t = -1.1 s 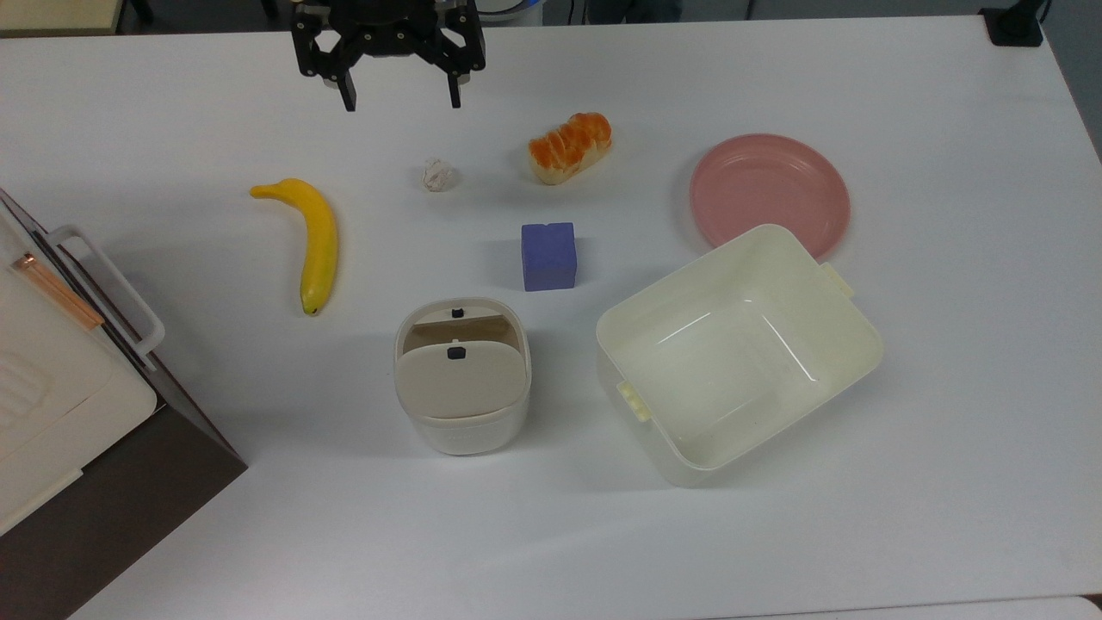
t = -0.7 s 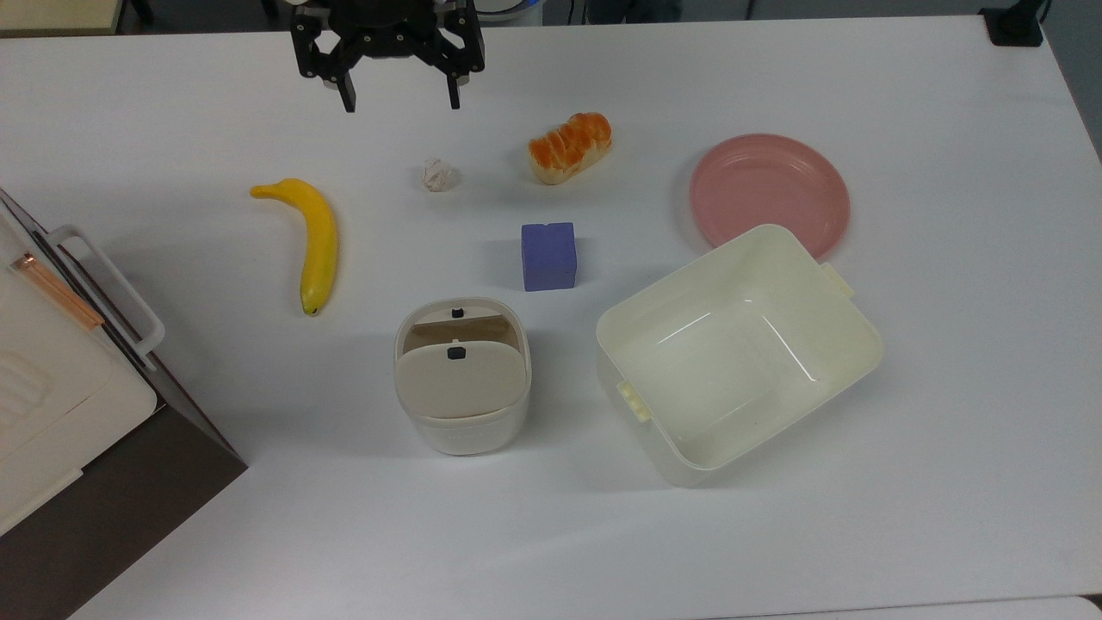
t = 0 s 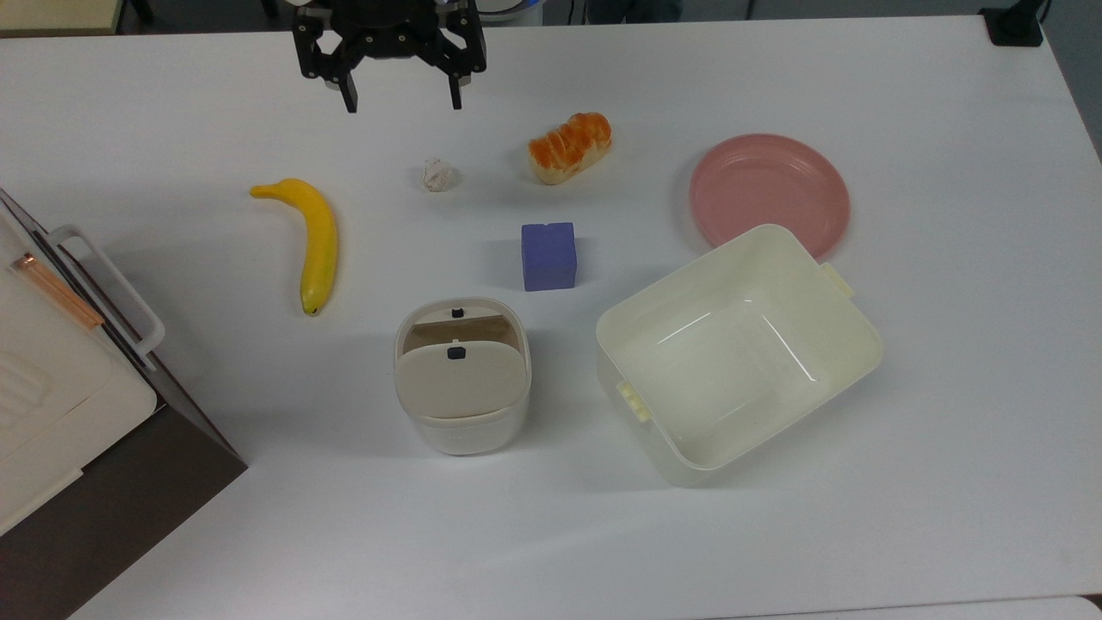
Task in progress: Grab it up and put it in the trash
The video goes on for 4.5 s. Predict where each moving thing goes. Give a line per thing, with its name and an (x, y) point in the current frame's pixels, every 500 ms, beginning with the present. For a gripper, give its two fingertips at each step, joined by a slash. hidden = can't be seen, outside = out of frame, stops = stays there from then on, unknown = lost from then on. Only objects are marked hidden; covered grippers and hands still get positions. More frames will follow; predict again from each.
crumpled white paper ball: (439, 176) (439, 176) (439, 176) (439, 176) (436, 184) (431, 212) (427, 251) hidden hidden hidden
gripper: (356, 104)/(451, 101) (415, 118)/(503, 107) (452, 137)/(523, 122) (411, 147)/(471, 129) (421, 151)/(447, 142) (427, 180)/(441, 177) (424, 274)/(445, 273) (399, 299)/(488, 300) (374, 131)/(471, 134) (385, 95)/(481, 100)

